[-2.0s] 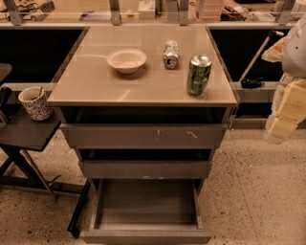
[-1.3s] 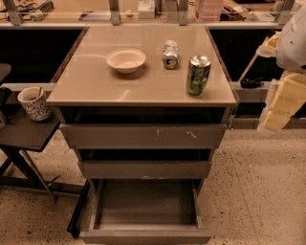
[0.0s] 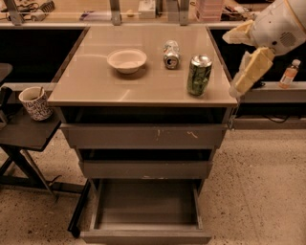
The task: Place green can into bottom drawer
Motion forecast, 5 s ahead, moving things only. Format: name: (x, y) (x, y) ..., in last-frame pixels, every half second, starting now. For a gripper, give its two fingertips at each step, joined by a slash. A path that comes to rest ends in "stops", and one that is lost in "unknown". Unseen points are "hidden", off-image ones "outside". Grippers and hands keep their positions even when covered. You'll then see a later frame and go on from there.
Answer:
green can: (199, 75) (199, 75) (199, 75) (199, 75) (199, 75) (199, 75) (199, 75) (197, 76) (195, 77) (200, 79) (218, 84)
robot gripper: (233, 93)/(223, 37) (229, 74)/(226, 25) (229, 58)/(229, 9) (221, 75)/(222, 34) (211, 98)/(213, 66) (206, 97)/(209, 65) (196, 96)/(199, 65) (192, 92)/(196, 67) (188, 89)/(193, 69) (192, 89)/(196, 71) (209, 95)/(213, 75)

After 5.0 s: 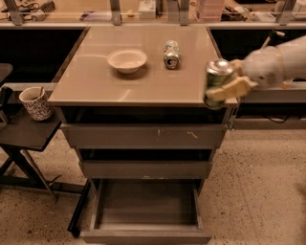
green can: (218, 84) (248, 116) (261, 136) (237, 156) (209, 188) (192, 209) (193, 209) (177, 203) (164, 197) (162, 197) (160, 204)
robot gripper: (209, 95)/(213, 75) (237, 131)/(242, 105) (249, 152)/(253, 124) (224, 171)/(231, 146) (198, 200)/(203, 179) (182, 218)/(187, 201) (182, 217)/(188, 201) (167, 210)/(178, 196) (154, 202)/(166, 191) (153, 202)/(166, 191) (151, 209)/(165, 199)

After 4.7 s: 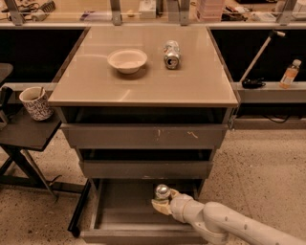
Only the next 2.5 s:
green can: (162, 197) (160, 208) (160, 212) (161, 212) stops
robot gripper: (153, 201)/(166, 191) (151, 213)/(164, 203) (152, 216)/(164, 207) (153, 216)/(165, 208) (153, 216)/(165, 208) (148, 220)/(172, 207)

